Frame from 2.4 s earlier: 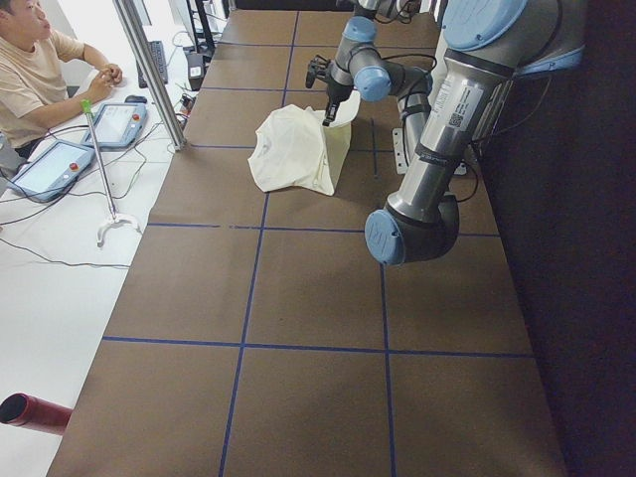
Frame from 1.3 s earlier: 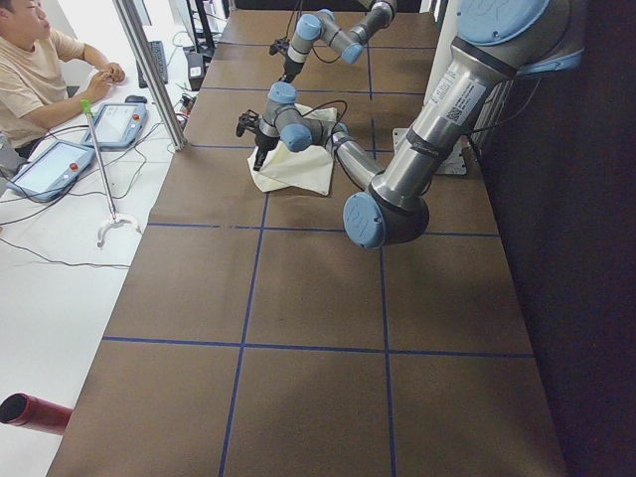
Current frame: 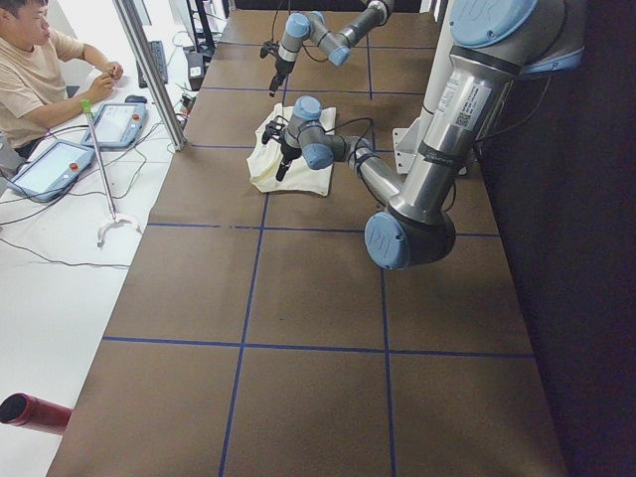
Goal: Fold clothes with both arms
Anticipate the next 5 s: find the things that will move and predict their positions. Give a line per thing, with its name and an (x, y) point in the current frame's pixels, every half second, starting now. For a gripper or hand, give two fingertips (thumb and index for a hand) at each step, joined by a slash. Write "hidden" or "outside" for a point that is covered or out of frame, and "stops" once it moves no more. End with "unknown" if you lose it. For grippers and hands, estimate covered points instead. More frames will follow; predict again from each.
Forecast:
cream shirt: (294, 151) (294, 151) (294, 150) (291, 153) (284, 158) (277, 163) (262, 166) stops
robot's left gripper: (279, 180)/(287, 163) (312, 192)/(317, 178) (322, 196)/(326, 183) (325, 191)/(325, 190) (307, 198)/(308, 197) (241, 206)/(242, 206) (206, 193)/(206, 192) (199, 190)/(205, 183) (198, 192)/(213, 177) stops
robot's right gripper: (272, 97)/(279, 87) (272, 96)/(279, 85) (272, 96)/(279, 85) (272, 96)/(280, 85) (273, 96)/(280, 85) (273, 97)/(280, 86) (274, 97)/(282, 87) (279, 106)/(286, 96) (271, 124)/(280, 116) (276, 135)/(283, 128) (281, 139)/(288, 132)

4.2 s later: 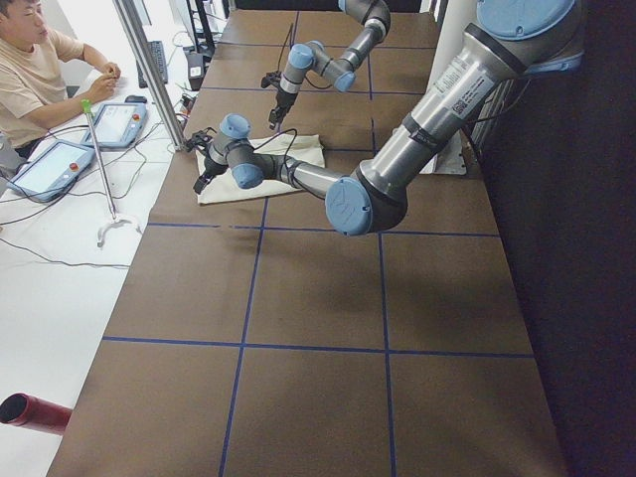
cream shirt: (257, 168) (257, 168) (257, 168) (257, 168) (268, 159) (284, 146) stops
robot's left gripper: (198, 193)/(213, 178) (199, 193)/(214, 178) (200, 194)/(214, 179) (201, 194)/(215, 179) (202, 194)/(216, 178) (202, 191)/(217, 176) (206, 188)/(220, 173) (210, 187)/(224, 171) stops
robot's right gripper: (272, 129)/(279, 123) (278, 137)/(285, 130) (282, 140)/(288, 133) (285, 138)/(286, 137) (294, 126)/(295, 126) (311, 120)/(311, 120) (314, 122)/(317, 116) (331, 123)/(329, 109) (341, 129)/(336, 118) (343, 130)/(340, 123) (344, 130)/(340, 123)

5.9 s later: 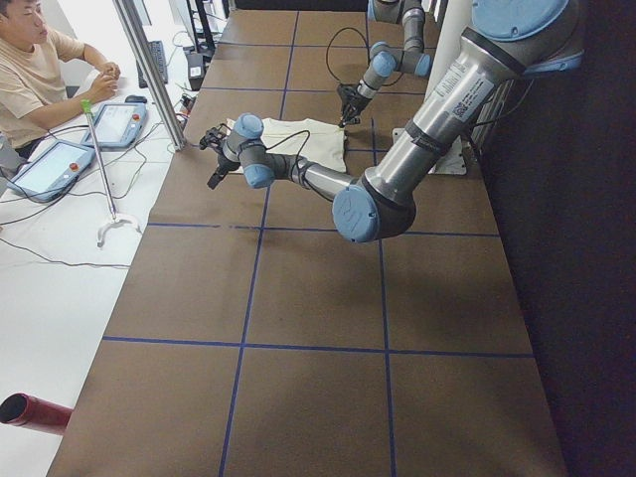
robot's left gripper: (212, 187)/(226, 172) (212, 187)/(226, 171) (213, 187)/(227, 172) (214, 187)/(228, 171) (235, 179)/(246, 161) (285, 176)/(291, 155) (331, 176)/(330, 154) (345, 176)/(342, 160) stops
robot's right gripper: (340, 127)/(340, 127) (338, 122)/(338, 122) (344, 123)/(343, 122) (345, 125)/(345, 120) (340, 115)/(341, 107) (337, 105)/(341, 101) (331, 101)/(339, 100) stops

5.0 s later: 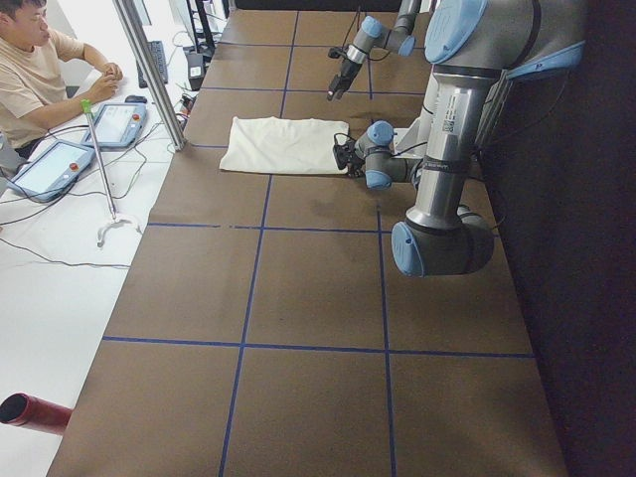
robot's right gripper: (328, 101)/(337, 99) (328, 101)/(337, 99) (328, 102)/(337, 102) (331, 113)/(342, 113) (335, 126)/(348, 125) (339, 132)/(351, 131) (338, 135)/(351, 133) (336, 135)/(349, 134) (336, 136)/(348, 135) (335, 136)/(347, 136) (337, 137)/(343, 137)

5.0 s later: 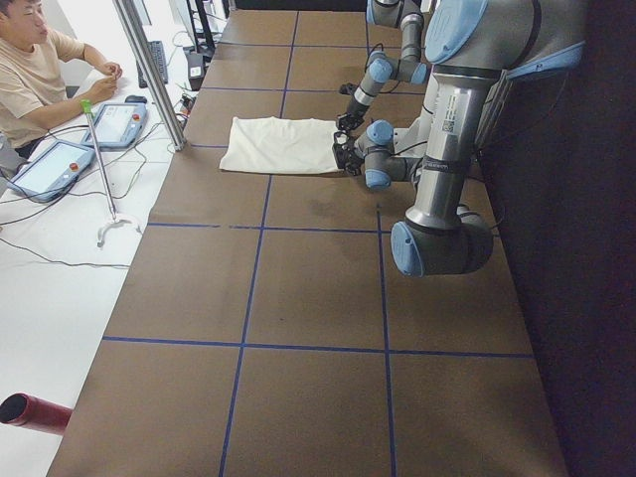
cream shirt: (286, 146) (292, 145) (297, 144) (303, 145) (310, 148) (308, 150) (305, 152) stops
robot's left gripper: (344, 167)/(344, 166) (344, 165)/(344, 165) (348, 145)/(347, 145) (363, 115)/(363, 114) (340, 117)/(339, 116) (308, 127)/(308, 126) (289, 145)/(289, 145) (285, 153)/(285, 153) (284, 156)/(284, 153) (274, 161)/(278, 145) (272, 166)/(278, 147)
robot's right gripper: (337, 137)/(343, 137) (339, 136)/(340, 136) (344, 126)/(344, 126) (360, 106)/(361, 107) (342, 106)/(342, 106) (312, 115)/(313, 115) (295, 128)/(295, 128) (291, 131)/(292, 131) (288, 131)/(291, 130) (285, 130)/(295, 124) (292, 136)/(299, 126)

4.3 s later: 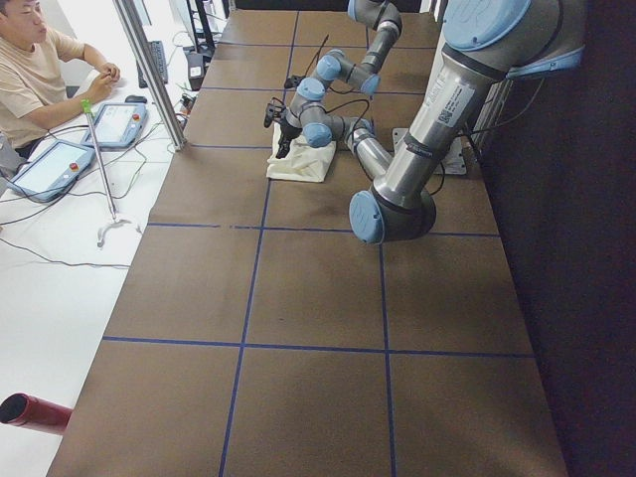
hand on the left: (106, 76)/(112, 77) (107, 77)/(113, 78) (107, 77)/(114, 79) (107, 77)/(114, 78) (108, 77)/(114, 78) (108, 78)/(115, 80) (107, 76)/(114, 78) (106, 74)/(114, 75) (100, 69)/(107, 70) (72, 52)/(73, 50) (44, 34)/(40, 31)
robot's left gripper: (278, 158)/(280, 146) (272, 166)/(278, 147) (272, 166)/(279, 147) (272, 167)/(279, 147) (282, 166)/(291, 146) (304, 170)/(313, 151) (311, 169)/(319, 156) (313, 170)/(316, 166) (315, 173)/(316, 171) (311, 180)/(320, 167) (313, 171)/(324, 151)
robot's right gripper: (284, 130)/(293, 127) (290, 133)/(299, 124) (288, 139)/(294, 127) (268, 126)/(276, 113) (256, 113)/(266, 102) stops

